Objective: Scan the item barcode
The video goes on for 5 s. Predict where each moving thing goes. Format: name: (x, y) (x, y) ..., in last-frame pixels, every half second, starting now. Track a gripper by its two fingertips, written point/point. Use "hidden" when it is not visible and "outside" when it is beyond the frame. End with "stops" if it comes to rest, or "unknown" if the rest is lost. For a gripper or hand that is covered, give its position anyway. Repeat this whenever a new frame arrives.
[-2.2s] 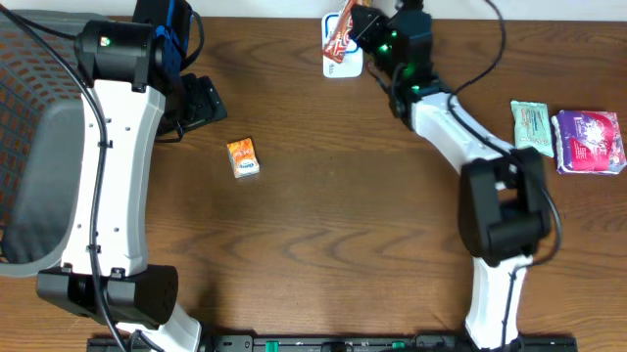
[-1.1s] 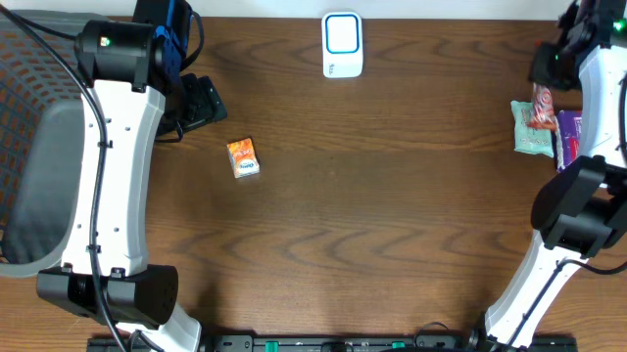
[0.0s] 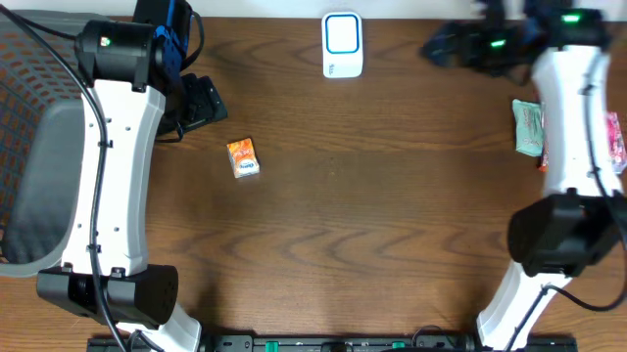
small orange tissue pack: (243, 157) (243, 157) (243, 158) (238, 159) (260, 143) (275, 136) (279, 136) (303, 143) (349, 155) (381, 171) (379, 173)
right gripper: (421, 54)/(433, 37) (265, 110)/(278, 92) (240, 151)/(249, 137) (239, 164)/(243, 156) (266, 148)/(269, 143) (281, 142)/(283, 137) (284, 143)/(286, 138) (308, 148)/(310, 143) (338, 154)/(359, 147) (359, 158)/(406, 151) (357, 170)/(394, 158)

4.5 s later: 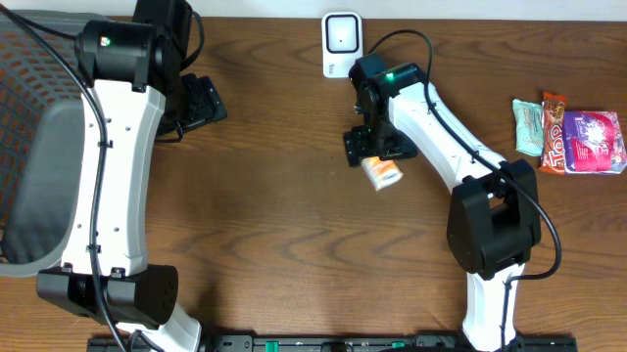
small orange tissue pack: (381, 171) (379, 173) (373, 174) (350, 172) (354, 178) (360, 181) (357, 184) (349, 187) (332, 190) hidden hidden
right gripper: (359, 158)/(406, 151) (357, 170)/(394, 158) (355, 178)/(379, 165) (347, 176)/(353, 168) (358, 181)/(360, 176) (400, 178)/(384, 170) (383, 181)/(374, 175) (351, 185)/(353, 181) (335, 175)/(336, 172) (337, 116)/(340, 113) (339, 57)/(344, 55)

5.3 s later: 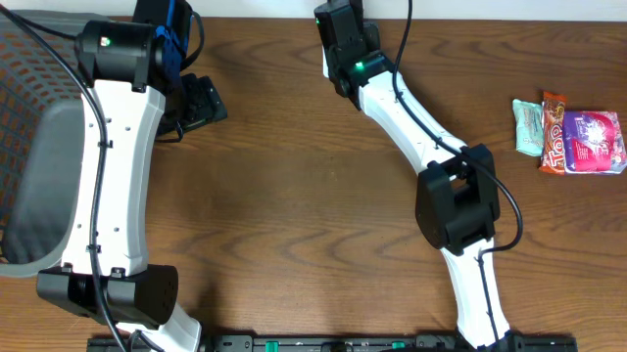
right gripper: (341, 22)/(347, 20) (435, 64)/(454, 65) (529, 106)/(560, 110) (507, 139)/(546, 148) (485, 173)/(532, 187) (478, 201)/(530, 218) (494, 220)/(545, 237) (509, 240)/(560, 256) (513, 218)/(578, 230) (482, 201)/(550, 202) (463, 194)/(527, 191)

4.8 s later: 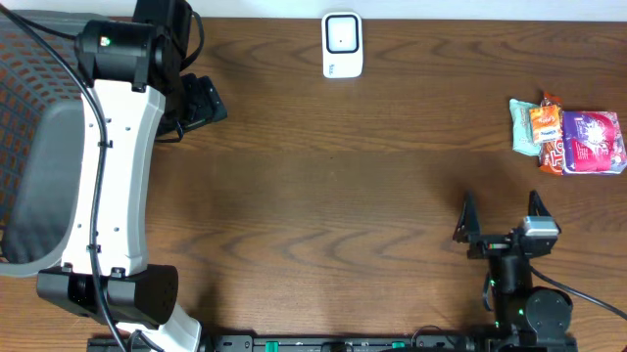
left gripper: (157, 119)/(208, 104) (157, 119)/(208, 104) (157, 119)/(208, 104) (157, 119)/(208, 104) (157, 119)/(208, 104) (157, 119)/(208, 104) (162, 174)/(217, 157) (161, 206)/(218, 190) (158, 209)/(213, 196) (161, 197)/(212, 191) (162, 198)/(217, 196)
right gripper: (468, 192)/(534, 190) (456, 198)/(517, 193) (456, 199)/(515, 197) stops

